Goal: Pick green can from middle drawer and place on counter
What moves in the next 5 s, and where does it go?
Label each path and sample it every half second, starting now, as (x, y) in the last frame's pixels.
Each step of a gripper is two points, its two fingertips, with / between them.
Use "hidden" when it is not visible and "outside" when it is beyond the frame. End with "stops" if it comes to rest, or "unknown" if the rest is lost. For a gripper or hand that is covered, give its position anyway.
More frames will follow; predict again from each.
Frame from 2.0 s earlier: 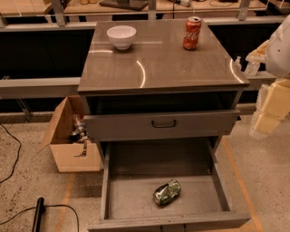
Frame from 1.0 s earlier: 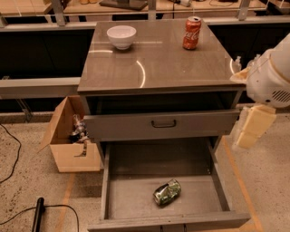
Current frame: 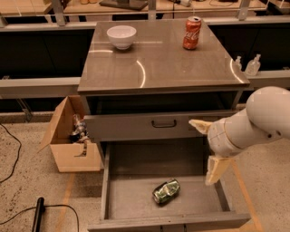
green soda can: (166, 191) (167, 192) (167, 192) (166, 191) (167, 192) (167, 192) (166, 192) (167, 192) (166, 192) (168, 191) (175, 185)
robot gripper: (189, 122)/(208, 184) (175, 131)/(198, 186) (161, 140)/(188, 189) (160, 143)/(185, 190) (157, 148)/(183, 192) (152, 154)/(180, 195) (148, 164)/(177, 201) (145, 169)/(174, 205) (147, 178)/(169, 205) (152, 184)/(166, 202) (159, 177)/(171, 196)

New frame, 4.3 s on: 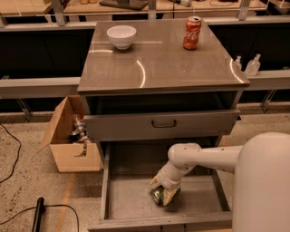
green soda can: (166, 193) (173, 187) (179, 181) (186, 173) (195, 158) (208, 137) (214, 126) (214, 119) (220, 100) (217, 73) (214, 46)
robot gripper: (150, 187)/(164, 204) (157, 179)/(169, 198) (164, 172)/(174, 192) (172, 162)/(179, 185) (183, 145)/(186, 171) (200, 122)/(197, 149) (207, 110)/(201, 137) (209, 103)/(201, 130) (219, 82)/(208, 110) (219, 52)/(205, 79) (219, 22)/(203, 49)

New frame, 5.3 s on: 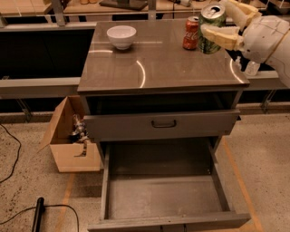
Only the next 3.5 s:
green soda can: (212, 29) (193, 29) (175, 29) (168, 34) (164, 43) (163, 53) (163, 57) (164, 59)
robot gripper: (219, 1)/(202, 29) (201, 3)/(184, 27) (182, 5)/(167, 26) (174, 11)/(160, 31) (170, 22)/(157, 39) (168, 32)/(155, 48) (170, 38)/(156, 53) (180, 41)/(157, 62)

